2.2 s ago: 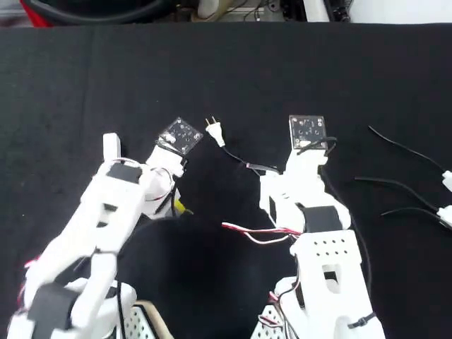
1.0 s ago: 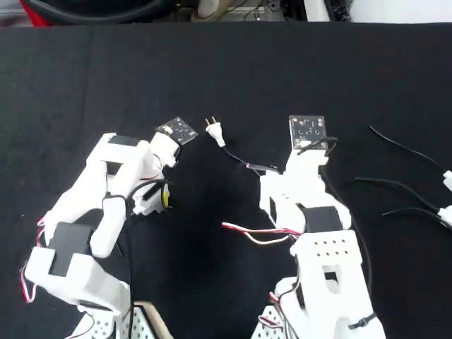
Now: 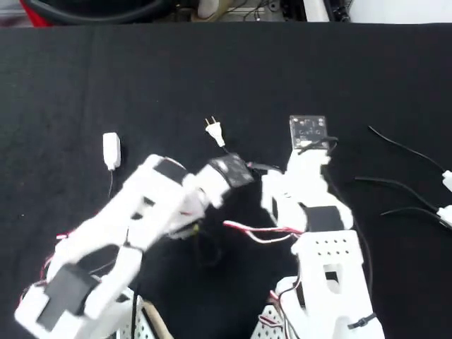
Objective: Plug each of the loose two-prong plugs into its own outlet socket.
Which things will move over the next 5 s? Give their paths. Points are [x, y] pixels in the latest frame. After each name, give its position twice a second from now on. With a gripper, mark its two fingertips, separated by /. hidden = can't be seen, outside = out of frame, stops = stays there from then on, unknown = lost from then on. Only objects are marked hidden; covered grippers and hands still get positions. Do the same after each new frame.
white outlet socket with black cord: [177, 220] [201, 227] [199, 217] [197, 210] [197, 210] [197, 210] [197, 210] [197, 209] [196, 208] [200, 207] [212, 207]
white two-prong plug with black cord: [287, 181] [316, 180] [321, 180] [311, 183] [258, 199] [219, 202] [207, 201] [207, 198] [207, 194] [212, 190] [223, 189]
left gripper: [172, 213]/[180, 229] [198, 219]/[206, 237] [193, 208]/[207, 230] [169, 202]/[187, 222] [117, 214]/[139, 225] [92, 227]/[114, 232] [89, 232]/[111, 237] stops
right gripper: [283, 184]/[295, 182] [311, 180]/[323, 181] [316, 180]/[328, 182] [306, 184]/[317, 184] [253, 201]/[264, 197] [215, 206]/[224, 199] [203, 205]/[212, 197] [202, 202]/[212, 195] [203, 197]/[212, 190] [208, 194]/[217, 187] [219, 192]/[228, 185]

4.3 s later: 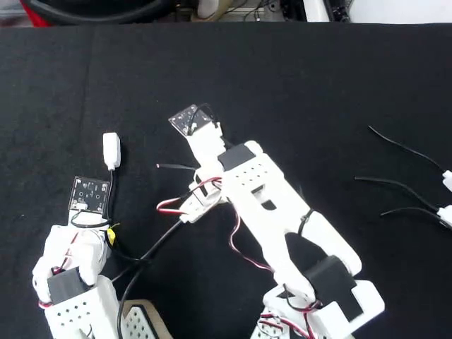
white outlet socket with black cord: [196, 207] [207, 207] [219, 206] [264, 206] [351, 183] [405, 163] [410, 165] stops
white two-prong plug with black cord: [208, 191] [219, 189] [230, 188] [277, 188] [369, 170] [423, 152] [428, 154] hidden [428, 154] stops
right gripper: [203, 194]/[213, 187] [215, 193]/[224, 186] [226, 192]/[235, 184] [273, 191]/[282, 185] [364, 171]/[374, 168] [418, 153]/[429, 150] [402, 141]/[420, 140] [307, 125]/[333, 128] [205, 138]/[229, 138] [206, 147]/[227, 135] [214, 148]/[229, 136]

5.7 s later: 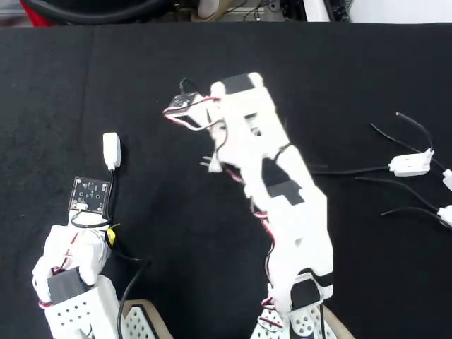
white two-prong plug with black cord: [218, 165] [239, 161] [239, 161] [239, 161] [244, 142] [249, 123] [249, 123] [249, 123] [251, 121] hidden hidden
right gripper: [221, 169]/[228, 160] [257, 132]/[270, 123] [252, 155]/[266, 144] [247, 162]/[253, 152] [249, 147]/[253, 136] [250, 123]/[260, 122] [244, 115]/[262, 129] [244, 116]/[261, 129] [246, 115]/[258, 126] [246, 117]/[257, 123] [243, 120]/[255, 122]

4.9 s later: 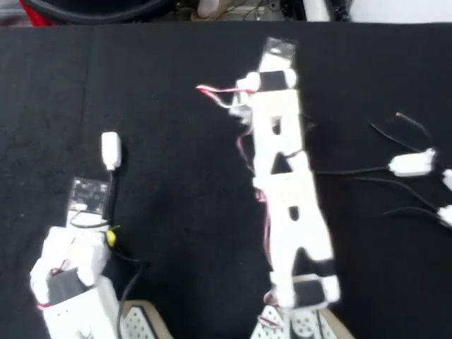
white two-prong plug with black cord: hidden [257, 120] [246, 178] [244, 208] [238, 217] stops
right gripper: [244, 119]/[256, 122] [251, 121]/[263, 121] [240, 179]/[251, 174] [238, 208]/[249, 204] [232, 215]/[243, 211] [230, 218]/[245, 211] [222, 211]/[242, 200] [225, 215]/[244, 205] [227, 218]/[246, 208] [229, 218]/[245, 210] [233, 218]/[245, 212]

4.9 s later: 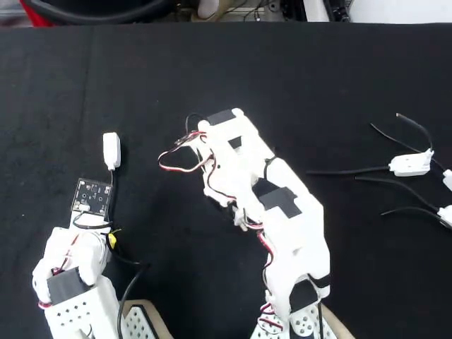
white two-prong plug with black cord: [240, 219] [241, 218] [240, 195] [256, 148] [286, 128] [291, 129] [292, 130] [292, 131] [304, 133] [318, 135] [333, 137]
left gripper: [90, 234]/[112, 241] [90, 234]/[112, 241] [90, 234]/[112, 241] [84, 232]/[107, 235] [82, 210]/[108, 212] [97, 168]/[128, 172] [103, 151]/[131, 156] [103, 151]/[123, 154] [125, 162]/[139, 169] [151, 176]/[163, 187] [178, 190]/[186, 205]
right gripper: [233, 218]/[244, 213] [234, 217]/[246, 212] [233, 196]/[245, 191] [250, 151]/[261, 148] [280, 129]/[291, 131] [284, 129]/[296, 132] [286, 130]/[297, 133] [285, 130]/[297, 133] [297, 131]/[309, 135] [312, 132]/[324, 136] [327, 133]/[339, 137]

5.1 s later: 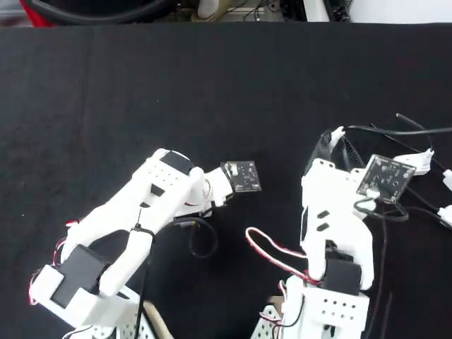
white two-prong plug with black cord: [336, 137] [337, 138] [337, 139] [299, 142] [261, 148] [223, 155] [178, 160] [164, 174] [169, 182] [180, 180] [191, 178]
left gripper: [184, 193]/[191, 209] [178, 186]/[188, 204] [172, 179]/[186, 198] [140, 177]/[160, 194] [121, 190]/[141, 202] [101, 202]/[122, 210] [101, 208]/[124, 212] [127, 189]/[162, 189] [134, 188]/[166, 187] [115, 204]/[142, 207] [97, 218]/[120, 223]
right gripper: [330, 133]/[342, 138] [330, 134]/[343, 139] [331, 135]/[343, 140] [292, 140]/[305, 140] [255, 147]/[267, 146] [217, 155]/[229, 152] [172, 162]/[184, 157] [157, 177]/[169, 170] [163, 184]/[178, 177] [175, 184]/[188, 177] [187, 183]/[198, 176]

